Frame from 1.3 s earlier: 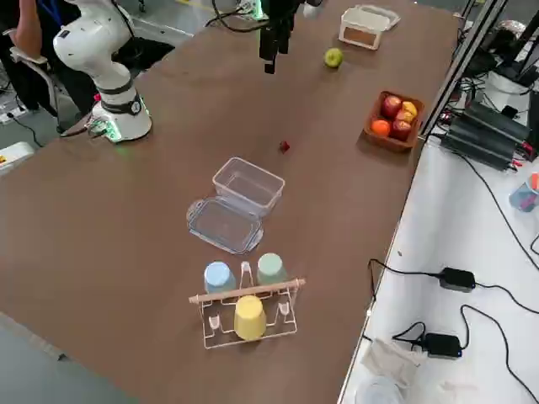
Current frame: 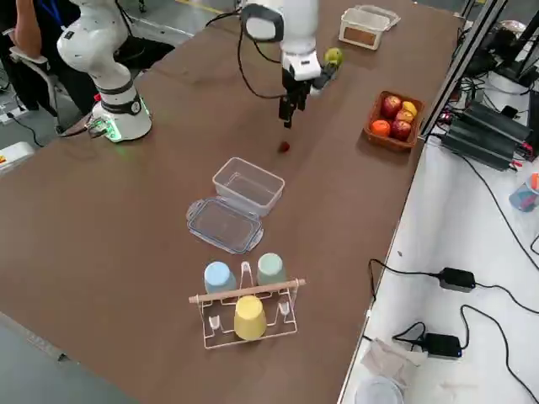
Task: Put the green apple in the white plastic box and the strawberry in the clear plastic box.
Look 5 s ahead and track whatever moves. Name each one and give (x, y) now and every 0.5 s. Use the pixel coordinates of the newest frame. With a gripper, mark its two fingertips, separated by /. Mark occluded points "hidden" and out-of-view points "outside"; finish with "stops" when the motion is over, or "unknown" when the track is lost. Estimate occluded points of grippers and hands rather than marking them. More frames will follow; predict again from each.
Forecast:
green apple: (334, 57) (334, 57) (334, 57) (334, 57) (334, 57) (336, 53) (349, 32) (361, 10) (365, 11) hidden hidden
red strawberry: (284, 146) (284, 146) (284, 146) (284, 146) (284, 146) (283, 146) (280, 141) (276, 136) (260, 158) (255, 170) (248, 180)
robot's left gripper: outside (366, 7)/outside (353, 33)/(345, 23) (343, 55)/(334, 44) (342, 61)/(331, 51) (340, 65)/(330, 55) (360, 34)/(348, 25) (366, 18)/(356, 7) (369, 19)/(359, 8) (374, 14)/(363, 3) outside
robot's right gripper: (288, 126)/(301, 110) (287, 141)/(297, 126) (281, 146)/(290, 131) (281, 150)/(289, 135) (281, 151)/(290, 136) (282, 153)/(288, 142) (284, 151)/(287, 147) (276, 141)/(280, 136) (260, 164)/(263, 157) (255, 179)/(257, 172) (253, 184)/(256, 176)

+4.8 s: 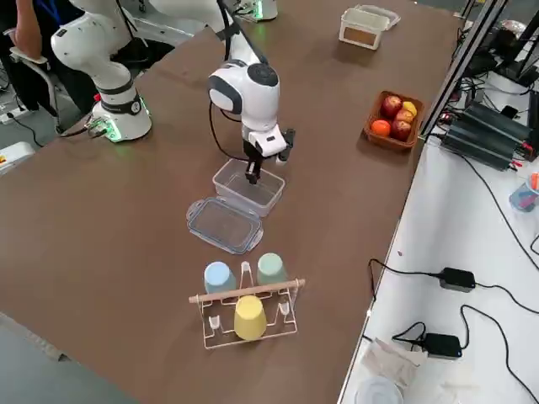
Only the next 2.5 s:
red strawberry: (252, 177) (241, 185) (231, 194) (225, 199) stops
robot's right gripper: (254, 182)/(256, 175) (252, 187)/(258, 172) (268, 169)/(277, 149) (289, 125)/(303, 109) (275, 77)/(292, 61) (263, 71)/(282, 55)

